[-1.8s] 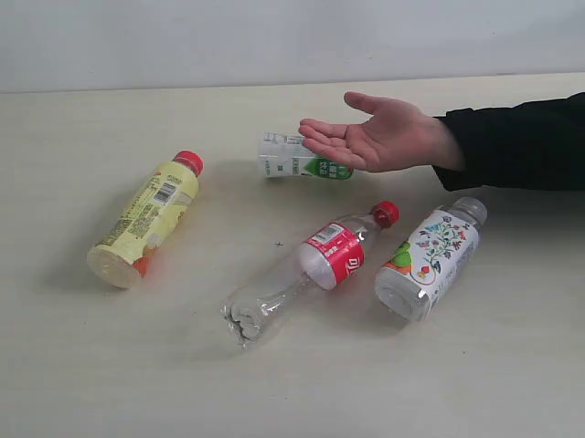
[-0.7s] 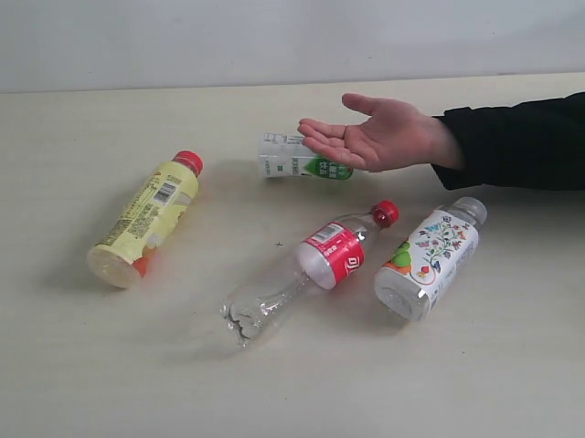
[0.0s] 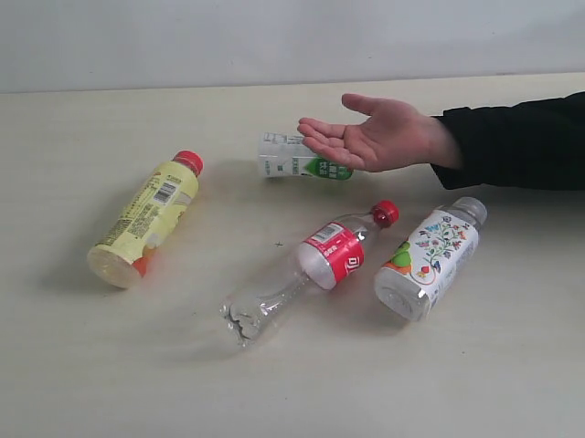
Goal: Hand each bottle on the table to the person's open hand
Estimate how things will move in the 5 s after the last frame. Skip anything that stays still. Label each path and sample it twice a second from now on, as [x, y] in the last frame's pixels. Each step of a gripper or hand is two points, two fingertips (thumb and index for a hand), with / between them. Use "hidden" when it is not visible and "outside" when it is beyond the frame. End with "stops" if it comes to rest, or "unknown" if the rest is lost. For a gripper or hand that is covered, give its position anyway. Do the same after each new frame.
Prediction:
yellow bottle with red cap: [147, 220] [147, 220] [149, 220] [150, 221] [159, 199] [220, 124] [328, 56] [369, 93] [360, 120] [355, 122] [354, 120]
person's hand: [343, 99]/[300, 120] [343, 99]/[299, 120] [343, 98]/[299, 120] [343, 98]/[300, 119] [343, 99]/[299, 120] [343, 100]/[299, 122] [343, 100]/[300, 122] [343, 100]/[300, 122] [344, 100]/[301, 125] [344, 100]/[298, 127] [347, 99]/[304, 109]
robot's left gripper: outside [153, 143]/[203, 159] [145, 165]/[208, 189] [146, 215]/[203, 239] [147, 205]/[187, 222] [233, 145]/[281, 134] [362, 55]/[417, 15] [378, 118]/[423, 82] [370, 139]/[410, 106] [360, 139]/[418, 94] [340, 139]/[402, 95]

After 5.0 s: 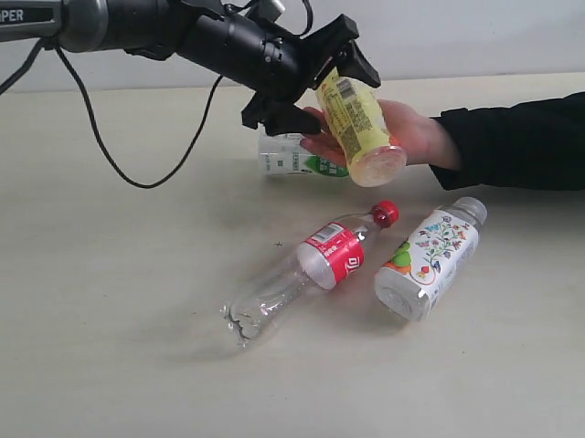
clear cola bottle with red label: [308, 272] [308, 272] [309, 272] [310, 272] [310, 272] [310, 272] [310, 272] [313, 271] [319, 255] [324, 200] [334, 141]
person's hand: [347, 99]/[304, 109] [352, 97]/[308, 106] [356, 95]/[312, 104] outside outside [339, 106]/[295, 125] [333, 111]/[291, 127] stops
robot's left gripper: [340, 139]/[402, 95] [278, 128]/[340, 110] [234, 74]/[287, 89] [228, 85]/[276, 125] [245, 103]/[298, 160] [265, 177]/[320, 245] [286, 251]/[329, 316] [292, 290]/[314, 326] [286, 292]/[310, 327] [265, 250]/[292, 285] [309, 170]/[348, 198]

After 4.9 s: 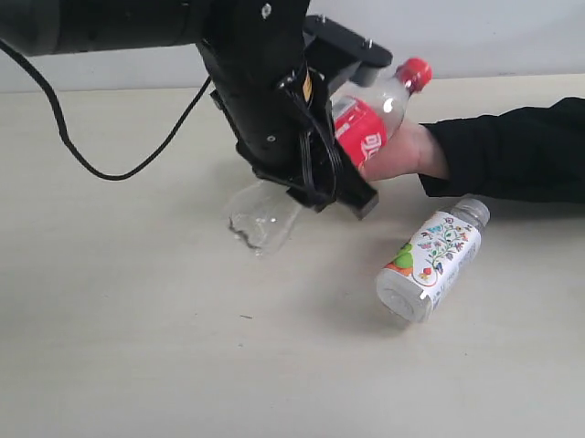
clear cola bottle with red label: [328, 157] [356, 75] [367, 47] [358, 92] [356, 116] [372, 115] [417, 95] hidden hidden hidden hidden
person's hand: [331, 113]/[291, 126] [331, 113]/[291, 125] [331, 112]/[292, 123] [334, 111]/[292, 122] [340, 109]/[293, 125] [362, 98]/[314, 118] [410, 75]/[367, 92] outside outside outside outside
robot's left gripper: [291, 191]/[326, 223] [358, 95]/[412, 101] [367, 15]/outside [376, 136]/[419, 117] [362, 157]/[405, 136] [347, 165]/[418, 135] [323, 108]/[400, 103] [296, 117]/[301, 119] [288, 152]/[289, 153] [271, 127]/[272, 128] [276, 118]/[277, 119]

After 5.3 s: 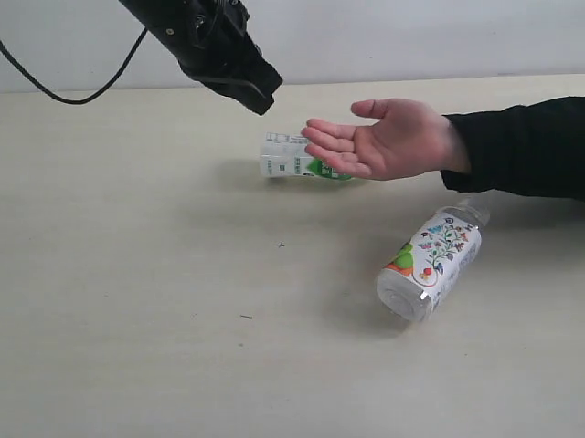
white bottle with green label: [321, 157] [321, 157] [321, 157] [321, 157] [321, 157] [321, 157] [317, 147] [296, 95] [299, 60] [343, 61] [355, 71]
person's hand: [352, 108]/[308, 122] [342, 121]/[301, 132] [338, 126]/[298, 136] [337, 125]/[297, 137] [337, 126]/[296, 137] [337, 128]/[295, 138] [337, 127]/[295, 138] [337, 128]/[296, 138] [338, 125]/[295, 135] [339, 120]/[296, 129] [343, 115]/[296, 125]
robot's left gripper: [276, 117]/[278, 118] [272, 44]/[273, 46] [277, 68]/[277, 69] [284, 94]/[287, 108] [284, 97]/[294, 154] [299, 137]/[301, 192] [296, 151]/[297, 186] [267, 96]/[280, 132] [256, 59]/[296, 81] [326, 94]/[388, 99] [360, 117]/[432, 94]

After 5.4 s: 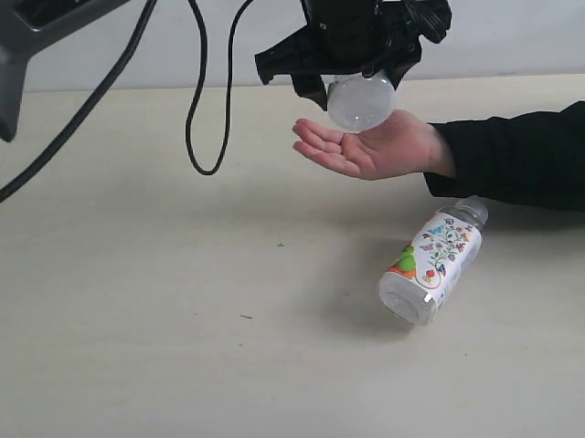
white bottle with green label: [364, 79] [363, 97] [362, 114] [395, 115] hidden hidden hidden hidden hidden hidden hidden
person's hand: [346, 111]/[297, 121] [348, 109]/[305, 119] [350, 106]/[313, 116] [393, 84]/[361, 84] outside outside [317, 106]/[283, 109] [316, 107]/[283, 112] stops
robot's left gripper: [338, 107]/[406, 88] [342, 152]/[406, 142] [342, 160]/[419, 152] [351, 75]/[433, 93] [406, 47]/[407, 47] [346, 93]/[347, 93] [306, 94]/[307, 94] [385, 123]/[386, 123] [447, 214]/[448, 215] [421, 224]/[493, 281] [415, 248]/[484, 308]

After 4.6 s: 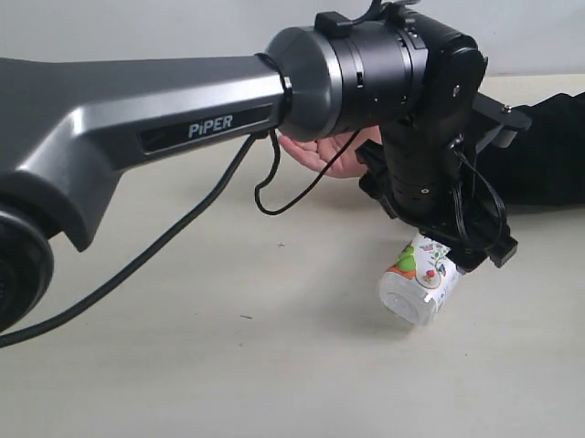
bottle with floral label: [433, 261] [433, 261] [425, 260] [452, 105] [395, 95] [354, 108] [339, 117] [335, 121] [334, 123] [342, 121] [385, 103]
person's hand: [316, 109]/[283, 117] [316, 109]/[283, 117] [316, 109]/[283, 117] [316, 109]/[284, 117] [318, 107]/[284, 112] [320, 107]/[286, 116] [322, 107]/[290, 121] [325, 106]/[294, 119] [328, 102]/[297, 111] [335, 99]/[303, 103] [375, 78]/[339, 86]
robot's left gripper: [418, 229]/[491, 289] [412, 255]/[480, 315] [409, 266]/[457, 310] [433, 118]/[506, 141] [381, 106]/[445, 86] [349, 128]/[402, 107] [330, 146]/[380, 128] [321, 139]/[384, 124] [309, 118]/[366, 118] [339, 107]/[340, 107] [250, 196]/[250, 196]

